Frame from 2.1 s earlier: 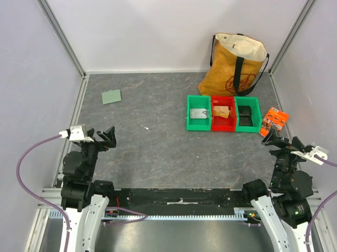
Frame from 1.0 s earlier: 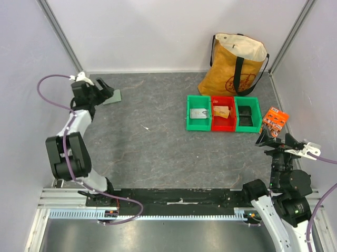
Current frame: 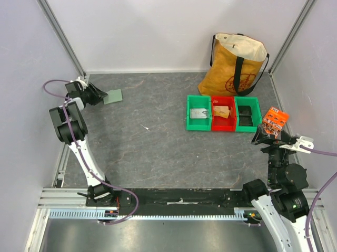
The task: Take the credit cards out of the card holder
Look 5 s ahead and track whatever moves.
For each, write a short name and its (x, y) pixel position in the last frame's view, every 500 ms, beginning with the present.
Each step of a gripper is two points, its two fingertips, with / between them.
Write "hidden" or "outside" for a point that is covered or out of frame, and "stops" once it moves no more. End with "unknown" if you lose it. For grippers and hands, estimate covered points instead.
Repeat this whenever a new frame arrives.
pale green card holder: (113, 97) (117, 98) (142, 115) (161, 137) (176, 155) (176, 155) (176, 155) (175, 155) (172, 155) stops
robot's left gripper: (104, 98)/(107, 94) (109, 100)/(109, 100) (139, 116)/(139, 116) (163, 140)/(163, 140) (160, 142)/(172, 145) (138, 122)/(153, 126) (120, 124)/(136, 127) (120, 124)/(136, 126) (115, 122)/(131, 123) (111, 122)/(127, 122) (111, 122)/(126, 122)
robot's right gripper: (259, 123)/(280, 128) (261, 124)/(282, 129) (258, 124)/(278, 127) (223, 126)/(239, 121) (200, 147)/(211, 143) (182, 161)/(194, 154) (176, 153)/(185, 146) (179, 150)/(179, 150) (187, 143)/(187, 143) (164, 170)/(166, 166) (171, 172)/(181, 158)

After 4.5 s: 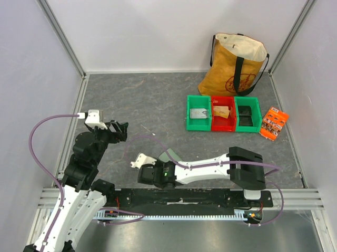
pale green card holder: (171, 159) (171, 157) (171, 154) (172, 153) (172, 152) (166, 152) stops
robot's left gripper: (111, 122)/(127, 122) (110, 122)/(126, 122) (122, 123)/(136, 124) (152, 141)/(162, 141) (161, 145)/(168, 144) (158, 160)/(163, 159) (153, 154)/(159, 152) (154, 156)/(160, 153) (158, 155)/(163, 153) stops
robot's right gripper: (165, 169)/(167, 165) (170, 172)/(180, 158) (187, 156)/(201, 147) (189, 150)/(196, 148) (184, 154)/(187, 154) (174, 147)/(176, 146) (168, 148)/(176, 144) (166, 152)/(171, 149) (167, 152)/(171, 150) (168, 150)/(171, 149) (171, 149)/(172, 149)

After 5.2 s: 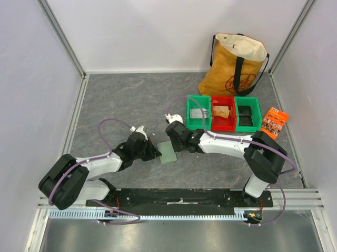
robot's left gripper: (160, 154)/(160, 154) (159, 155)/(159, 155) (159, 155)/(159, 155) (159, 155)/(159, 155) (159, 154)/(159, 154) (153, 153)/(166, 154) (161, 153)/(176, 159) (161, 152)/(175, 159) (167, 155)/(168, 156) (165, 156)/(165, 156) (165, 154)/(166, 154)
robot's right gripper: (176, 146)/(176, 146) (179, 146)/(180, 146) (178, 144)/(184, 142) (171, 146)/(172, 146) (181, 152)/(181, 152) (181, 152)/(181, 152) (179, 154)/(179, 154) (180, 154)/(180, 154) (180, 154)/(180, 154) (174, 145)/(181, 145) (175, 148)/(176, 148)

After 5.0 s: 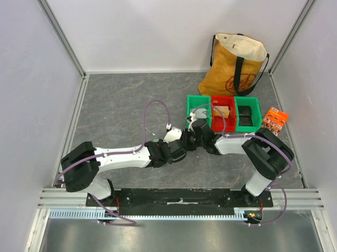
pale green card holder: (162, 150) hidden hidden (160, 149) (160, 151) (161, 154) (165, 155) (167, 156) stops
robot's left gripper: (165, 154)/(166, 154) (162, 151)/(174, 156) (157, 148)/(169, 154) (155, 142)/(165, 145) (143, 138)/(152, 139) (146, 148)/(149, 148) (154, 150)/(155, 150) (155, 151)/(156, 151) (156, 150)/(159, 150) (159, 156)/(159, 156) (160, 157)/(160, 157)
robot's right gripper: (175, 148)/(176, 148) (176, 151)/(176, 151) (177, 152)/(177, 152) (177, 153)/(177, 153) (178, 154)/(178, 154) (184, 154)/(184, 154) (183, 144)/(186, 143) (170, 152)/(171, 151) (161, 158)/(161, 158) (164, 155)/(164, 155) (173, 150)/(177, 149)

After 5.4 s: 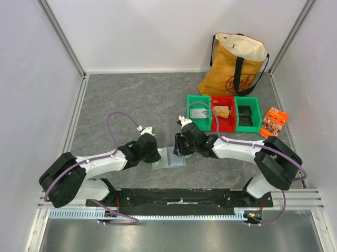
robot's right gripper: (174, 152)/(179, 151) (174, 153)/(180, 151) (174, 154)/(178, 153) (170, 153)/(172, 152) (162, 155)/(165, 154) (161, 155)/(164, 154) (165, 153)/(168, 152) (165, 156)/(167, 156) (166, 158)/(168, 158) (167, 159)/(167, 159) (169, 158)/(169, 158)

